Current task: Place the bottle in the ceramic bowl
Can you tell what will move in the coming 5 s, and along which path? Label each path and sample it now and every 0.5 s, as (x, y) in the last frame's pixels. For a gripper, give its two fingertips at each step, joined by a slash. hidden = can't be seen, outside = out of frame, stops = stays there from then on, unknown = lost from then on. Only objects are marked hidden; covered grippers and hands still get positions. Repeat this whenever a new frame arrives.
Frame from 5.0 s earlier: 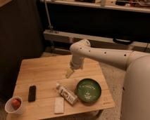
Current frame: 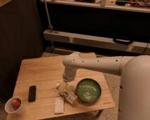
plastic bottle with white cap: (67, 94) (67, 94) (68, 93) (68, 93) (69, 92) (69, 91) (69, 91) (72, 88) (76, 86) (79, 84) (82, 81)
green ceramic bowl: (89, 91) (89, 90) (89, 90) (90, 90) (90, 89) (91, 89) (91, 89) stops
robot's right gripper: (70, 81)/(61, 92) (68, 83)/(58, 94) (67, 85)/(58, 96) (66, 87)/(60, 95) (65, 90)/(63, 92) (65, 90)/(64, 91) (66, 88)/(64, 90) (68, 86)/(67, 87) (72, 84)/(71, 86) (75, 84)/(74, 85) (78, 78)/(77, 79)

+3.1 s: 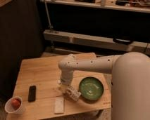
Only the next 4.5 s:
plastic bottle with white cap: (69, 91) (73, 87) (77, 85) (79, 84) (83, 80) (87, 82) (89, 83) (89, 85) (89, 86) (88, 86)
robot's right gripper: (66, 88)/(65, 90) (69, 85)/(68, 86) (73, 83)/(72, 85) (75, 83)/(74, 84) (79, 77)/(77, 79) (84, 80)/(82, 82) (86, 80)/(83, 83) (87, 79)/(82, 86) (86, 81)/(82, 85) (89, 78)/(80, 87)

